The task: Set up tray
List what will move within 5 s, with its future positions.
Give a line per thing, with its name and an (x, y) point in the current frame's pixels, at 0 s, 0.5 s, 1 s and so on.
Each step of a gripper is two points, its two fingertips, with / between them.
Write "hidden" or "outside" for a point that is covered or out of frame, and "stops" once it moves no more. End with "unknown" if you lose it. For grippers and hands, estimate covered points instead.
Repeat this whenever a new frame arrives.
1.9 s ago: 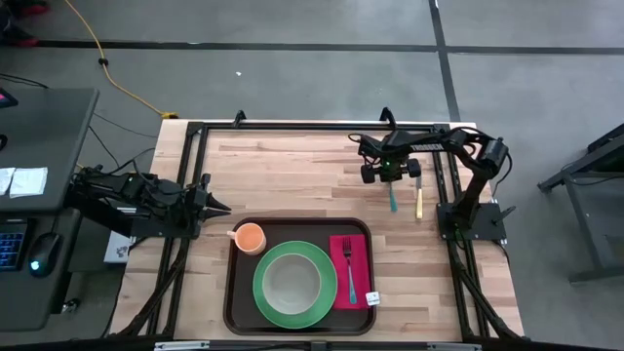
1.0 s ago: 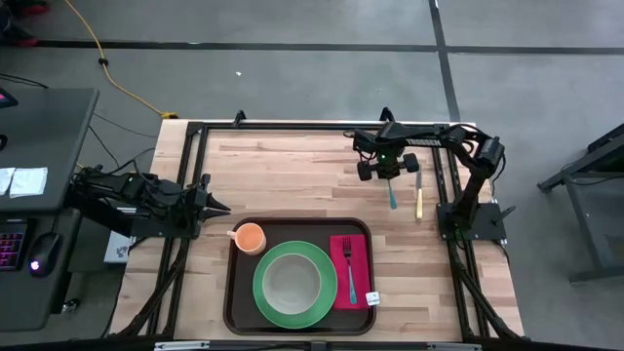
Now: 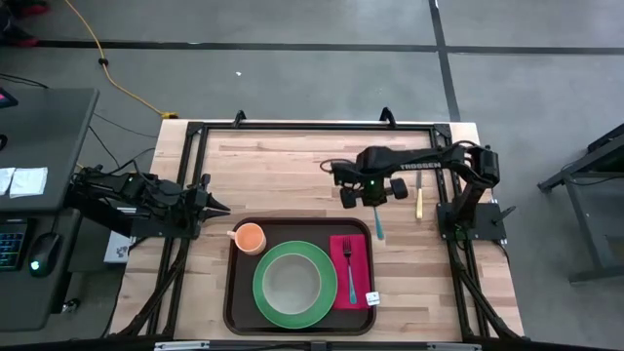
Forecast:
teal-handled spoon: (375, 210) (369, 233) (362, 254) (349, 260) (344, 264) (344, 269) (344, 269) (345, 269) (345, 269) (344, 270) (340, 274)
robot's right gripper: (375, 204)/(375, 204) (371, 229)/(371, 229) (361, 247)/(361, 247) (345, 255)/(345, 255) (341, 258)/(341, 258) (340, 266)/(340, 266) (339, 265)/(339, 265) (341, 265)/(341, 265) (340, 265)/(340, 265) stops

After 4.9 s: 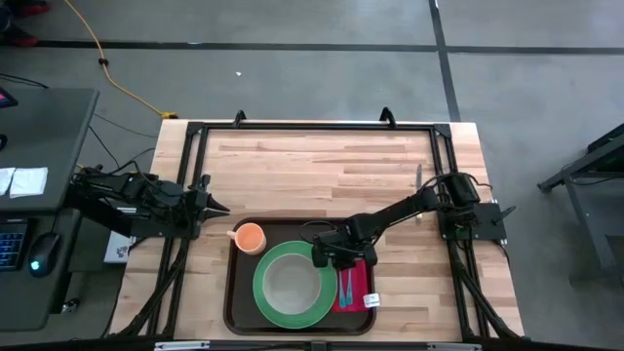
robot's right gripper: (338, 269)/(338, 269) (337, 268)/(337, 268) (338, 266)/(338, 266) (338, 265)/(338, 265) (338, 265)/(338, 265) (336, 266)/(340, 266) (333, 263)/(339, 263) (340, 255)/(346, 255) (362, 234)/(368, 234) (381, 212)/(387, 212) (391, 196)/(398, 196)

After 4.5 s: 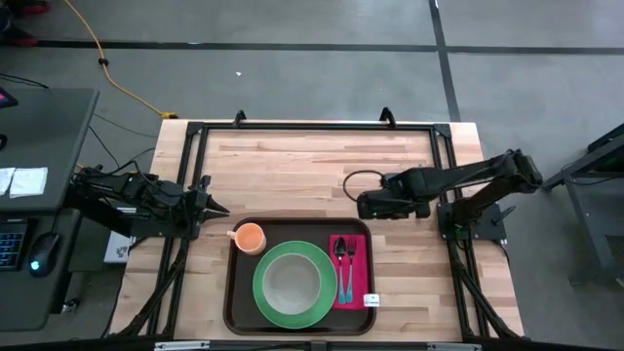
robot's right gripper: (381, 212)/(387, 212) (391, 196)/(398, 196) (413, 176)/(420, 175) (433, 184)/(440, 184) (420, 186)/(426, 187) (414, 188)/(420, 189) (418, 185)/(423, 186) (412, 181)/(418, 182) (414, 181)/(420, 181) (415, 186)/(420, 186) (416, 188)/(421, 188)

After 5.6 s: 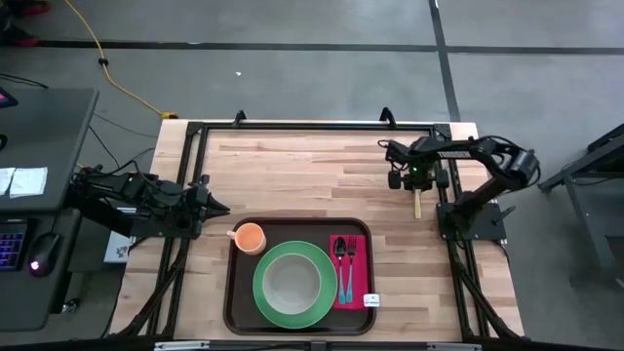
cream-handled knife: (417, 192) (416, 191) (412, 189) (407, 188) (404, 195) (402, 204) (398, 210) (393, 215) (386, 225) (376, 238) (365, 251)
robot's right gripper: (414, 194)/(419, 194) (414, 194)/(417, 194) (413, 194)/(415, 194) (406, 186)/(407, 186) (405, 193)/(406, 193) (402, 207)/(404, 207) (402, 208)/(403, 208) (391, 205)/(392, 205) (387, 224)/(388, 224) (373, 236)/(374, 237) (359, 254)/(360, 254)

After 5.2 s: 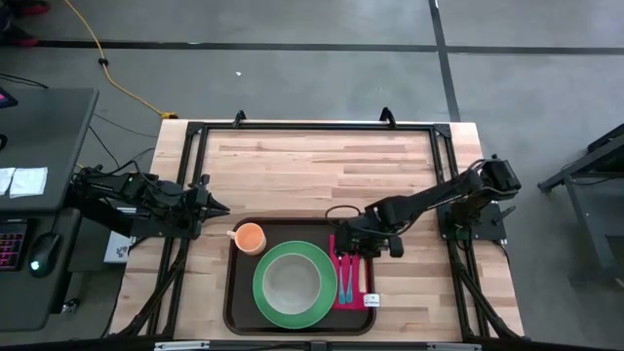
cream-handled knife: (361, 257) (360, 260) (359, 263) (360, 265) stops
robot's right gripper: (359, 258)/(361, 258) (359, 262)/(360, 262) (358, 265)/(359, 265) (356, 267)/(358, 267) (360, 266)/(361, 266) (359, 266)/(361, 266) (358, 271)/(359, 271) (358, 269)/(359, 269) (355, 270)/(360, 270) (355, 270)/(360, 271) (354, 259)/(359, 260)

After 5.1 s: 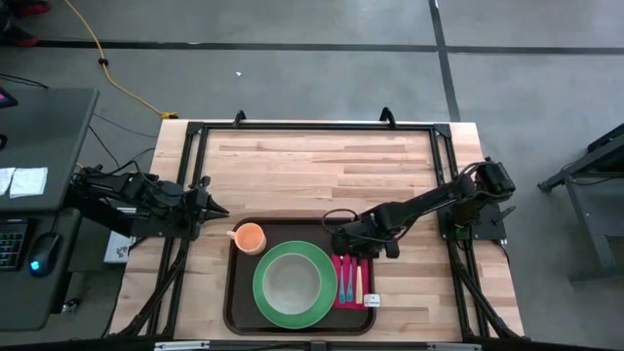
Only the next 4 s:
robot's left gripper: (229, 212)/(228, 216) (228, 212)/(228, 216) (231, 211)/(230, 215) (231, 215)/(230, 219) (230, 214)/(228, 219) (227, 219)/(225, 224) (226, 221)/(224, 226) stops
robot's right gripper: (354, 258)/(359, 258) (359, 235)/(364, 235) (376, 201)/(381, 200) (386, 186)/(390, 184) (398, 181)/(402, 179) (403, 178)/(406, 175) (409, 171)/(412, 168) (416, 170)/(419, 167) (413, 184)/(414, 182)

